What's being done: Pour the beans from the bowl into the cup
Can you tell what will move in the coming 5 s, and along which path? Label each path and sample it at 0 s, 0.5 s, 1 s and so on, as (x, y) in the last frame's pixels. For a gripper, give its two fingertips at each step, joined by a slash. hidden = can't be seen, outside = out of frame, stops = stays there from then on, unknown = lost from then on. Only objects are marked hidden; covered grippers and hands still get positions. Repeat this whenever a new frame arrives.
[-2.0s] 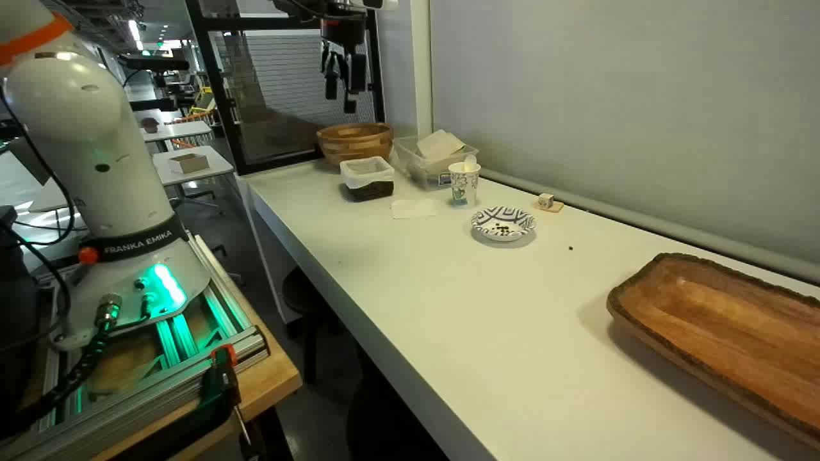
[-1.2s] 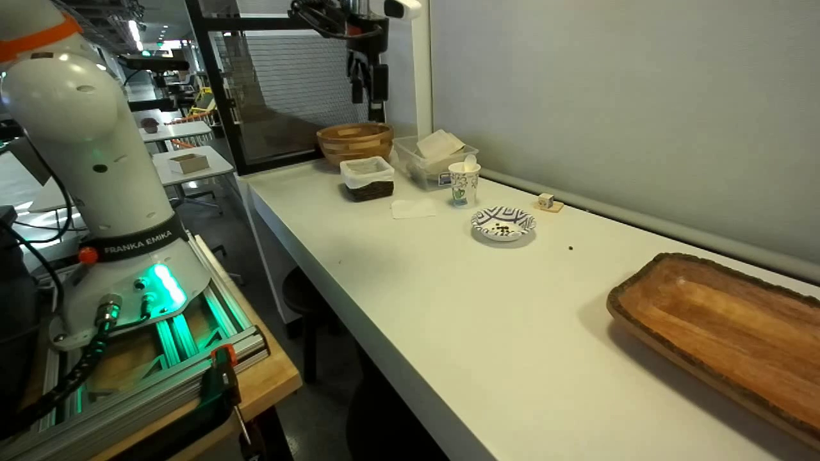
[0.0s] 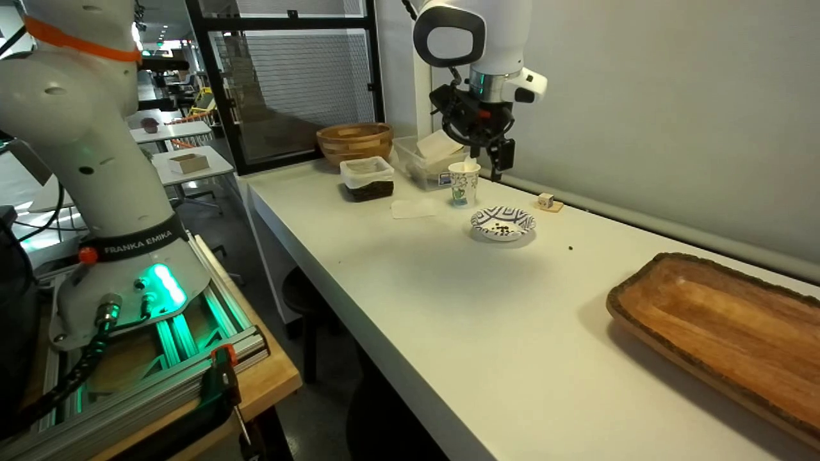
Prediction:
blue and white patterned paper bowl: (504, 224) (504, 224) (504, 224) (504, 224) (504, 224) (504, 224) (504, 224) (504, 224) (499, 220) (499, 213) (501, 201)
gripper: (495, 180)/(475, 159) (508, 183)/(482, 165) (543, 207)/(506, 196) (548, 215)/(511, 204) (545, 220)/(509, 209) (545, 232)/(510, 219) (539, 236)/(514, 223) (534, 241)/(517, 229) (527, 235)/(518, 227) (516, 223)/(515, 221) (513, 215)/(512, 214)

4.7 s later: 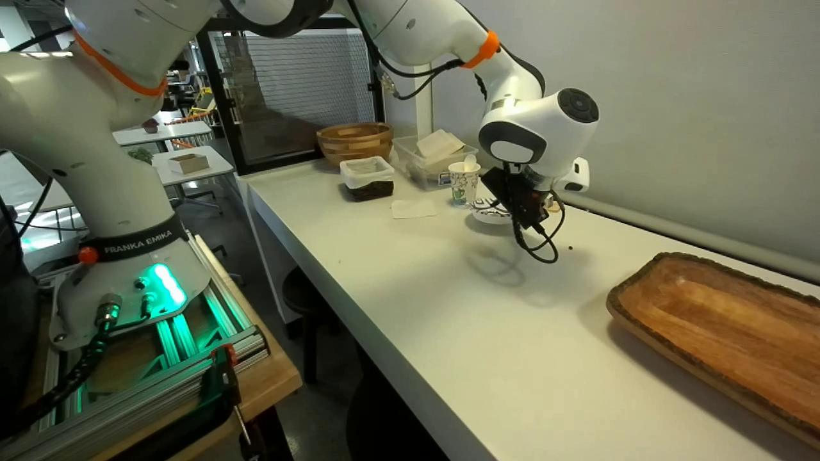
blue and white patterned paper bowl: (500, 210) (502, 193) (505, 175) (507, 157) (506, 143) (495, 137) (488, 132) (486, 130) (486, 129) stops
gripper: (514, 219)/(513, 219) (516, 205)/(515, 204) (525, 176)/(524, 175) (535, 145)/(534, 145) (528, 129)/(526, 129) (512, 125)/(510, 125) (505, 114)/(504, 115) (503, 114)/(502, 114) (501, 111)/(500, 112) (502, 112)/(501, 113) (499, 105)/(498, 105)

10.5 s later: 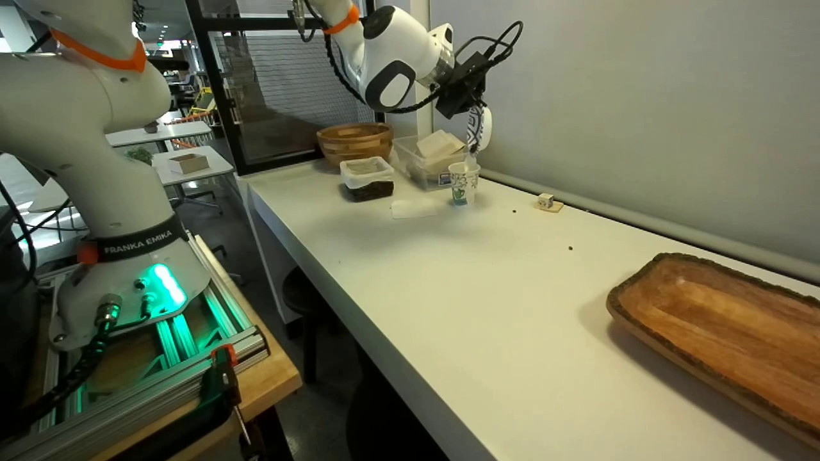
blue and white patterned paper bowl: (478, 128) (478, 127) (478, 125) (478, 124) (477, 121) (477, 118) (474, 119) (474, 117) (475, 122) (479, 111) (479, 94)
gripper: (483, 105)/(482, 106) (481, 104)/(480, 105) (482, 103)/(481, 104) (480, 102)/(480, 103) (479, 100)/(478, 101) (479, 96)/(478, 97) (476, 97)/(476, 97) (474, 94)/(473, 95) (474, 99)/(474, 100) (478, 91)/(477, 92) (484, 67)/(483, 68)

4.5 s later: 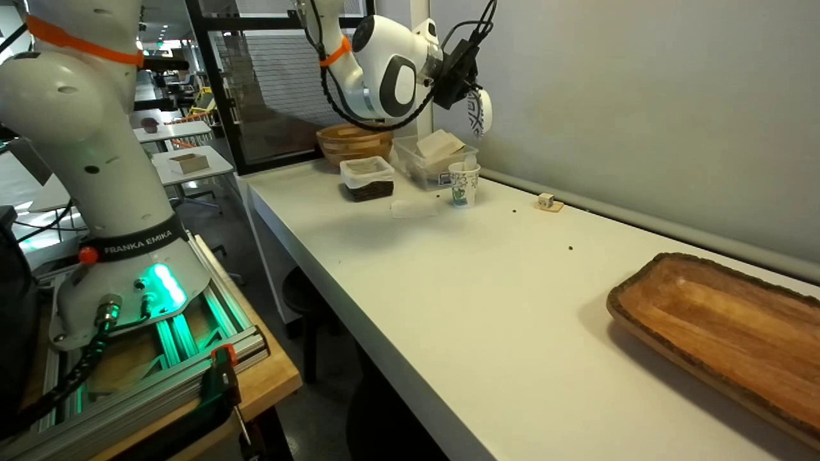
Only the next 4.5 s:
blue and white patterned paper bowl: (479, 110) (479, 93) (472, 100) (466, 100) (462, 107) (449, 142) (437, 180) (439, 203) (450, 216) (459, 227)
gripper: (478, 88)/(478, 89) (483, 67)/(482, 68) (475, 85)/(474, 86) (475, 81)/(474, 81) (476, 95)/(474, 94) (463, 146)/(462, 145) (445, 192)/(444, 191) (445, 214)/(445, 213) (461, 210)/(461, 203) (469, 205)/(464, 180)

